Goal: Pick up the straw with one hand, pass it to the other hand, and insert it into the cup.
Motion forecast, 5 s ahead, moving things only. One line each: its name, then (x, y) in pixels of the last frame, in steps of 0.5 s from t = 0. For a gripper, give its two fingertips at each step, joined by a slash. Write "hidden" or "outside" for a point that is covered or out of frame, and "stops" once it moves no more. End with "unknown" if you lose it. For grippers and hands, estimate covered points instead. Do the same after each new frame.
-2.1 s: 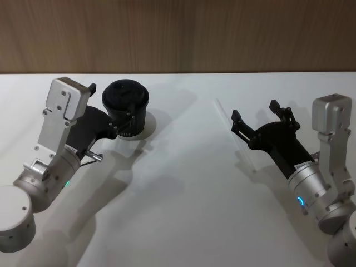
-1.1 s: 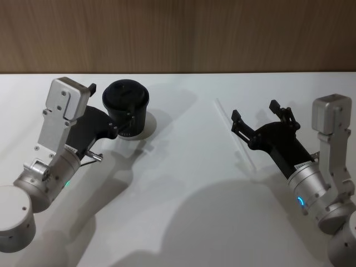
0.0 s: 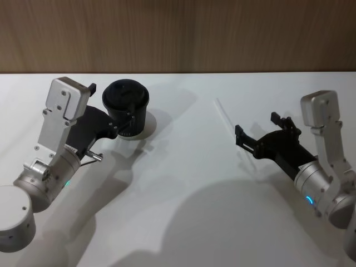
white straw: (235, 134) (235, 134) (235, 134) (235, 134) (235, 134) (235, 134) (233, 133) (234, 117) (237, 88) (237, 49) (230, 30)
robot's left gripper: (94, 85)/(131, 105) (94, 85)/(131, 105) (94, 85)/(131, 105) (94, 85)/(131, 105) (94, 85)/(131, 105) (94, 85)/(131, 105) (94, 85)/(131, 105) (94, 85)/(131, 105) (95, 85)/(132, 104) (104, 77)/(141, 95) (119, 62)/(155, 76)
robot's right gripper: (239, 127)/(274, 114) (234, 141)/(267, 128) (236, 148)/(268, 136) (235, 152)/(267, 140) (236, 154)/(264, 143) (242, 153)/(256, 147) (247, 153)/(250, 152) (248, 147)/(250, 146) (253, 116)/(254, 115) (255, 75)/(256, 74) (243, 49)/(244, 49)

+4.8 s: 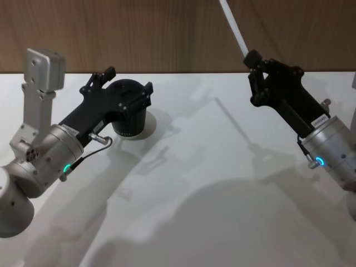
white straw: (236, 32) (219, 28) (206, 28) (202, 28) (201, 28) (201, 28) (201, 28) (200, 28) (199, 28) (193, 28) (180, 27)
robot's left gripper: (114, 69)/(150, 85) (126, 50)/(160, 60) (136, 39)/(165, 41) (155, 39)/(180, 38) (176, 28)/(197, 25) (185, 16)/(203, 11) (193, 7)/(208, 0) (199, 2)/outside (196, 3)/(198, 3) (193, 3)/(193, 2) (180, 0)/(181, 0)
robot's right gripper: (249, 54)/(251, 54) (233, 52)/(235, 51) (224, 57)/(225, 56) (221, 59)/(222, 58) (220, 59)/(221, 59) (220, 60)/(221, 59) (220, 60)/(221, 59) (220, 60)/(221, 59) (220, 60)/(221, 59) (213, 61)/(224, 53) (204, 66)/(231, 47)

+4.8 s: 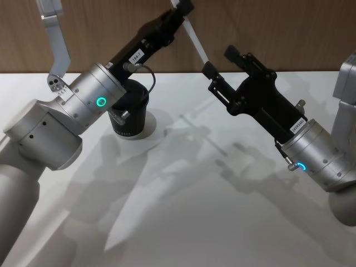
white straw: (189, 27) (166, 27) (140, 26) (117, 26) (108, 26) (102, 28) (104, 31) (107, 35) (112, 43) (118, 57) (124, 76)
robot's left gripper: (187, 1)/(188, 1) (166, 0)/(167, 0) (138, 1)/(140, 1) (118, 3)/(120, 3) (108, 4)/(110, 4) (102, 9)/(104, 10) (105, 14)/(106, 14) (108, 17)/(110, 17) (114, 25)/(115, 26) (119, 36)/(122, 36) (113, 39)/(131, 43)
robot's right gripper: (207, 64)/(228, 49) (201, 70)/(235, 46) stops

